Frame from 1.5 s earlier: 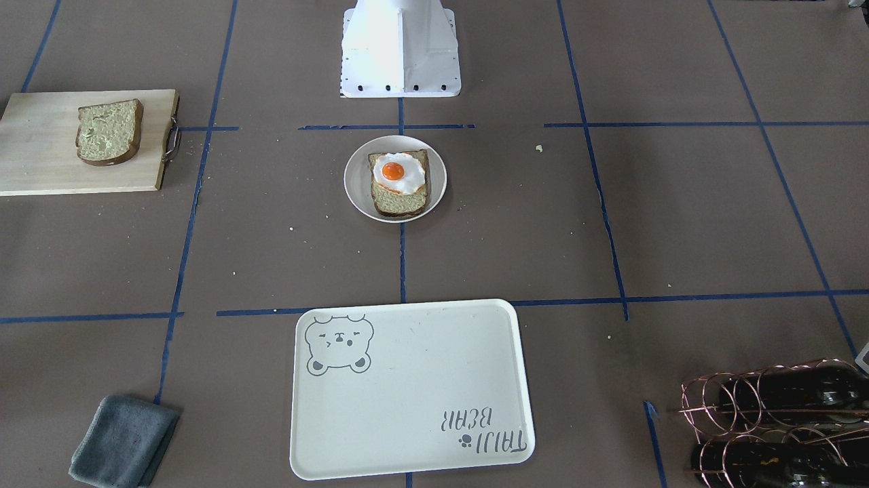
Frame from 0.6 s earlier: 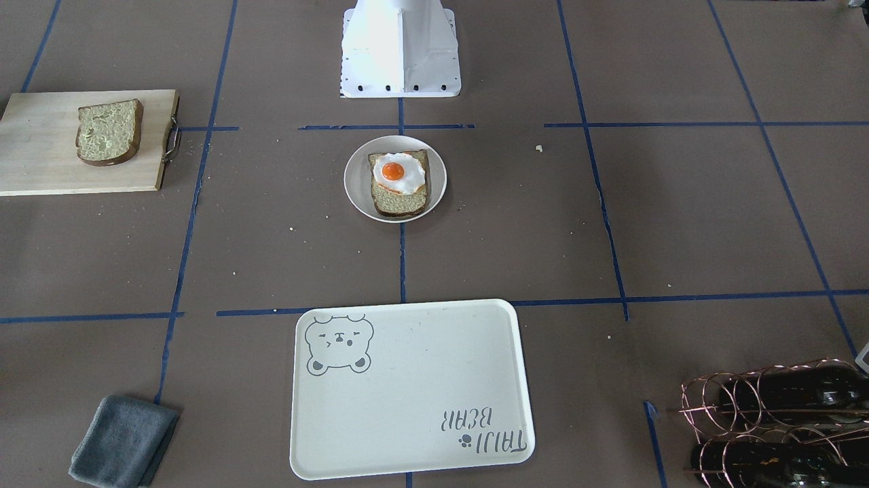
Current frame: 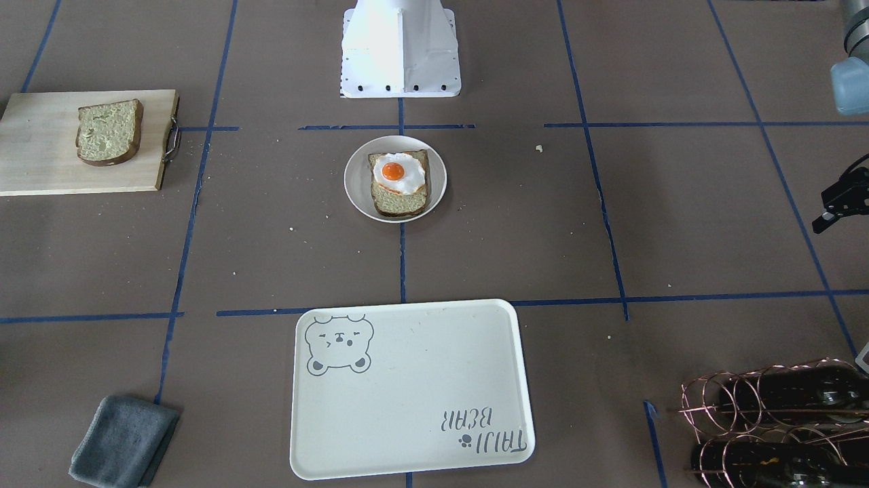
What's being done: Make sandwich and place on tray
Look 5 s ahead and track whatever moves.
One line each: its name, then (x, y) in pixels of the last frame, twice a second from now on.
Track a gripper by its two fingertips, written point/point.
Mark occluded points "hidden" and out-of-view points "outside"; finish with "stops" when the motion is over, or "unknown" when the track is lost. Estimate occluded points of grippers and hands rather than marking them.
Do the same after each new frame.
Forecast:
robot's left gripper: outside/(818, 229) (755, 252)/(704, 232) (645, 231)/(594, 217) (570, 208)/(522, 198) (553, 200)/(506, 192) stops
robot's right gripper: outside outside outside (40, 167)/outside (86, 154)/(45, 157) (85, 127)/(44, 133) (96, 123)/(59, 129) (98, 127)/(68, 132) (99, 129)/(71, 133) (92, 132)/(84, 133) (98, 131)/(93, 132)

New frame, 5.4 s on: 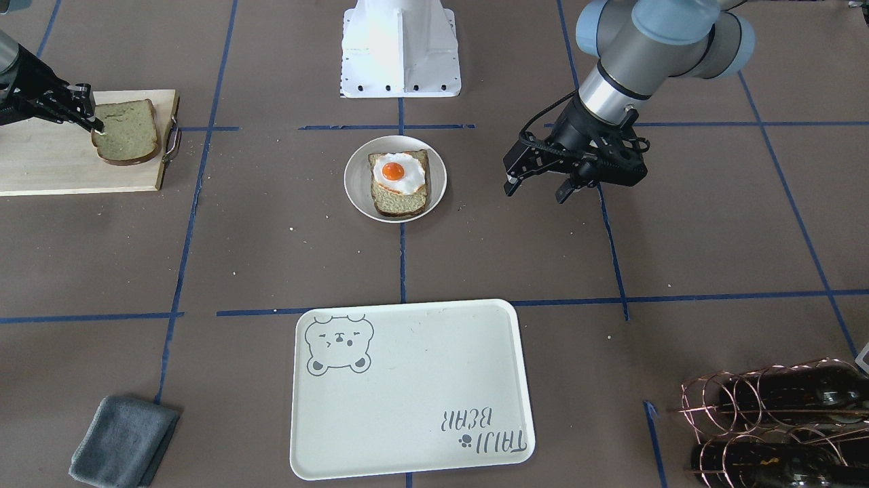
plain bread slice: (125, 131) (175, 149) (225, 166) (294, 173) (382, 170) (395, 172) stops
robot's left gripper: (555, 200)/(508, 193) (555, 200)/(508, 193) (555, 202)/(508, 194) (553, 203)/(507, 194) (553, 203)/(507, 194) (554, 203)/(507, 194) (554, 203)/(507, 194) (550, 204)/(504, 196) (518, 201)/(476, 196) (482, 192)/(451, 190) (465, 189)/(442, 187)
robot's right gripper: (102, 130)/(97, 131) (108, 132)/(105, 133) (168, 155)/(165, 156) (278, 170)/(275, 171) (364, 160)/(361, 161) (373, 163)/(370, 164) (381, 159)/(368, 162) (381, 156)/(339, 162) (319, 165)/(267, 166) (265, 176)/(208, 179) (257, 178)/(199, 181)

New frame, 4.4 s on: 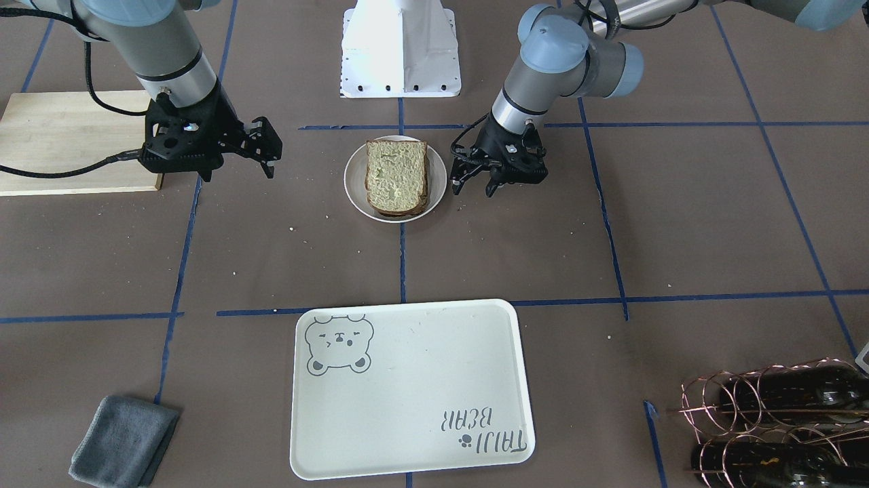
plain bread slice: (396, 176) (396, 176) (396, 176) (396, 176) (395, 176) (393, 176) (386, 179) (388, 215) (396, 268) (402, 320) (404, 373)
round white plate: (395, 179) (395, 179) (395, 179) (395, 179) (394, 179) (392, 179) (385, 181) (387, 216) (394, 268) (399, 320) (399, 375)
bread slice with fried egg: (398, 183) (398, 183) (398, 183) (398, 183) (397, 183) (396, 183) (388, 185) (390, 220) (397, 272) (404, 324) (406, 376)
robot's left gripper: (487, 194)/(454, 191) (468, 189)/(444, 187) (455, 186)/(435, 184) (451, 185)/(433, 183) (446, 184)/(434, 183) (441, 181)/(432, 181) (430, 179)/(428, 179) (429, 183)/(428, 183) (453, 227)/(451, 228) (450, 292)/(448, 292) (443, 338)/(441, 340)
robot's right gripper: (270, 175)/(213, 178) (257, 178)/(199, 181) (257, 178)/(199, 181) (257, 177)/(199, 181) (257, 177)/(199, 181) (256, 178)/(198, 181) (256, 177)/(197, 181) (250, 178)/(191, 181) (230, 181)/(170, 185) (146, 190)/(82, 198) (116, 196)/(51, 205)

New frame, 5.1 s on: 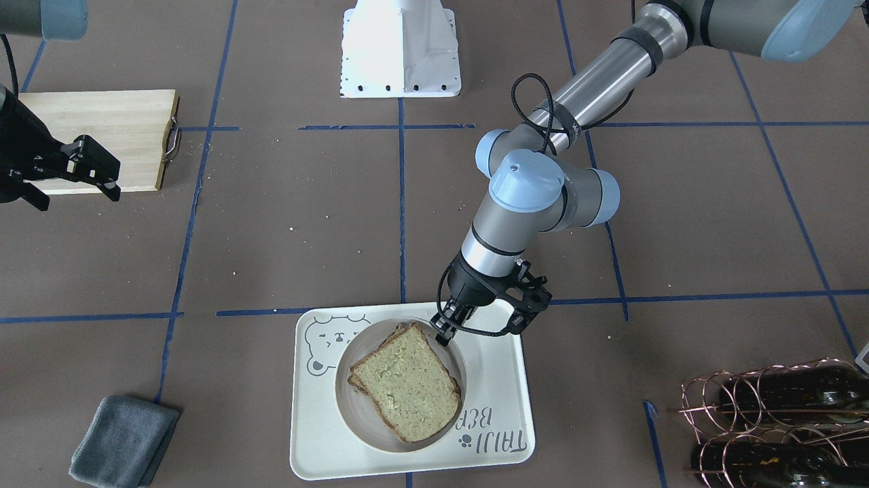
robot's left gripper: (445, 344)/(443, 345) (448, 349)/(446, 350) (452, 338)/(438, 350) (485, 315)/(451, 334) (566, 285)/(520, 294) (698, 277)/(635, 278) (836, 274)/(761, 266) outside/(814, 255) outside/(839, 258) outside outside
robot's right gripper: (116, 196)/(50, 205) (116, 198)/(50, 206) (117, 199)/(51, 207) (108, 200)/(41, 208) (84, 203)/(15, 210) outside outside outside outside outside outside

